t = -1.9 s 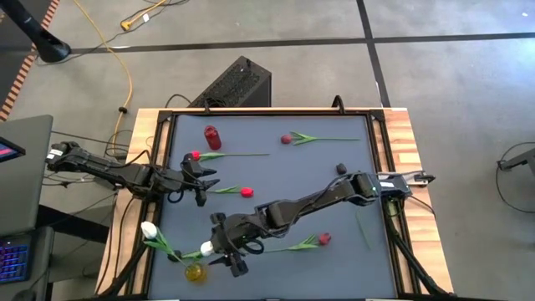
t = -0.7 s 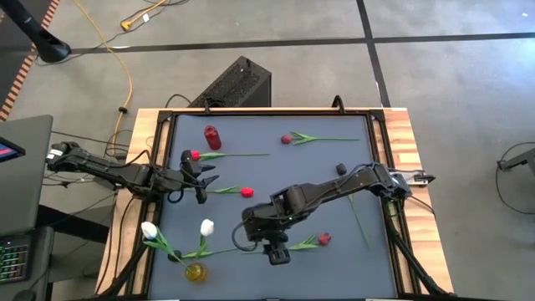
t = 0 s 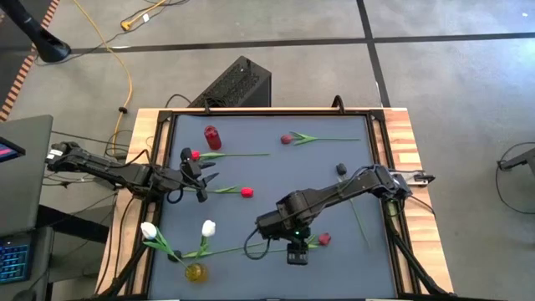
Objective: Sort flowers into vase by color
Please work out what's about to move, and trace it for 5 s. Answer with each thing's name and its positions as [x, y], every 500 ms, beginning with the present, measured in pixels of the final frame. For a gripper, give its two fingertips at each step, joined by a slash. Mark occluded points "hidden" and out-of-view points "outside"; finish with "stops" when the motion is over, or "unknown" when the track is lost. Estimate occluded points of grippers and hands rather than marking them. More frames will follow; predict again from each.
red tulip: [219, 192] [219, 192] [219, 192] [219, 192] [219, 192] [218, 191] [218, 190] [215, 190] [209, 189] [204, 189] [200, 210]
robot's left gripper: [216, 164]/[219, 172] [216, 164]/[219, 172] [216, 164]/[219, 172] [218, 182]/[219, 191] [219, 184]/[220, 192] [215, 186]/[216, 194] [214, 192]/[214, 198] [219, 193]/[219, 193] [246, 179]/[246, 179] [216, 186]/[216, 186] [200, 223]/[200, 223]
robot's right gripper: [301, 250]/[302, 236] [324, 231]/[326, 217] [334, 218]/[340, 207] [329, 209]/[338, 202] [326, 206]/[333, 197] [326, 206]/[333, 197] [328, 210]/[334, 200] [332, 222]/[339, 213] [331, 234]/[340, 228] [313, 223]/[323, 219] [307, 213]/[317, 210]

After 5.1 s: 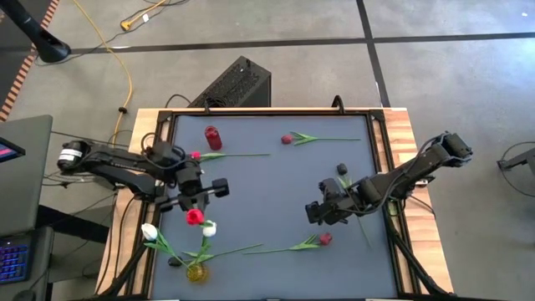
red tulip: [199, 217] [173, 205] [132, 237] [149, 253] [164, 260] [168, 250] [173, 249] [180, 251] [186, 253] [190, 258] [193, 261]
robot's left gripper: [199, 224]/[199, 224] [178, 217]/[178, 217] [148, 243]/[148, 243] [161, 259]/[161, 259] [169, 267]/[169, 267] [171, 258]/[171, 258] [176, 252]/[176, 252] [186, 254]/[186, 254] [182, 266]/[182, 266] [185, 271]/[185, 271] [192, 266]/[187, 270]

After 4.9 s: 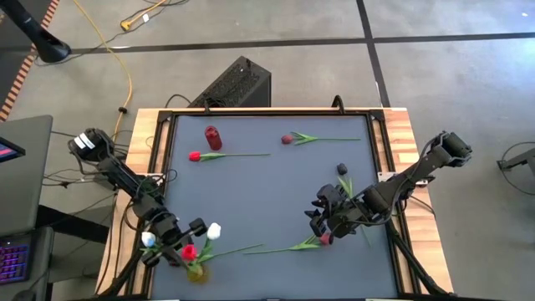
red tulip: [193, 262] [190, 259] [188, 255] [187, 252] [187, 250] [192, 249] stops
robot's left gripper: [191, 267]/[188, 270] [191, 262]/[181, 269] [186, 250]/[175, 258] [183, 245]/[172, 252] [186, 244]/[176, 252] [191, 237]/[184, 246] [188, 231]/[182, 241] [184, 217]/[179, 228] [188, 180]/[188, 191] [188, 169]/[189, 179] [183, 164]/[184, 175]
robot's right gripper: [305, 213]/[312, 204] [305, 214]/[312, 205] [305, 215]/[312, 206] [305, 215]/[312, 206] [305, 216]/[312, 207] [305, 216]/[312, 207] [305, 218]/[312, 209] [303, 220]/[309, 210] [288, 197]/[294, 186] [274, 180]/[278, 169] [249, 176]/[253, 166]

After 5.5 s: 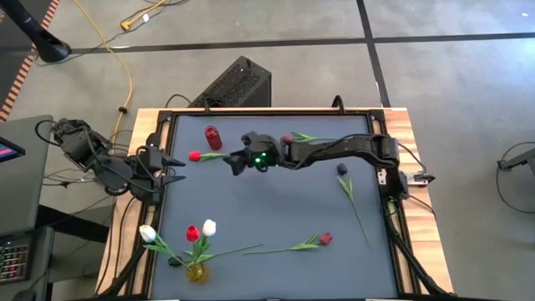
robot's left gripper: [186, 166]/[186, 177] [186, 168]/[186, 179] [184, 179]/[183, 189] [183, 184]/[181, 194] stops
robot's right gripper: [224, 158]/[231, 154] [221, 140]/[228, 145] [240, 136]/[248, 143] [245, 149]/[250, 157] [251, 148]/[257, 154] [255, 147]/[259, 150] [257, 148]/[258, 148] [263, 126]/[263, 126] [239, 142]/[241, 143] [241, 143]/[243, 143] [249, 151]/[252, 145]

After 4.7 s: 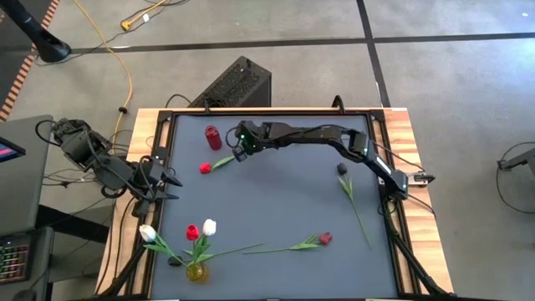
red tulip: [231, 159] [231, 159] [231, 159] [231, 159] [231, 159] [231, 159] [231, 159] [231, 160] [233, 159] [237, 151] [244, 148]
robot's right gripper: [244, 147]/[248, 146] [251, 151]/[254, 144] [258, 154]/[260, 147] [259, 154]/[261, 147] [248, 157]/[247, 149] [244, 157]/[244, 150] [244, 160]/[244, 153] [244, 159]/[244, 158] [247, 158]/[247, 158] [250, 150]/[250, 150] [258, 149]/[258, 149]

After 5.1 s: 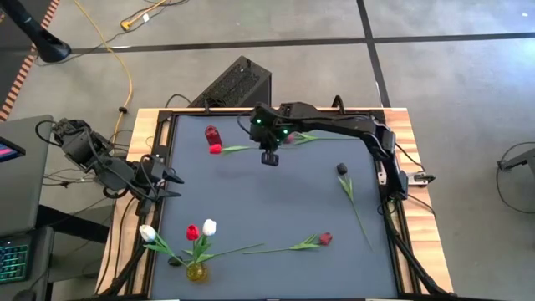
red tulip: [246, 148] [249, 147] [245, 145] [245, 147] [227, 160] [227, 163] [228, 166] [228, 166] [226, 161] [202, 155] [164, 154]
robot's left gripper: [184, 184]/[182, 195] [184, 184]/[182, 194] [190, 176]/[189, 186] [206, 180]/[204, 192] [219, 174]/[219, 185] [227, 164]/[227, 176] [229, 163]/[229, 174] [232, 163]/[232, 173] [231, 169]/[231, 169] [208, 167]/[208, 167] [179, 169]/[179, 169]
robot's right gripper: [261, 149]/[261, 149] [269, 150]/[269, 150] [263, 154]/[263, 154] [249, 158]/[249, 158] [231, 170]/[231, 170] [231, 173]/[231, 173] [231, 175]/[231, 175] [230, 175]/[230, 175] [230, 180]/[231, 174] [230, 206]/[229, 190] [272, 265]/[270, 255]

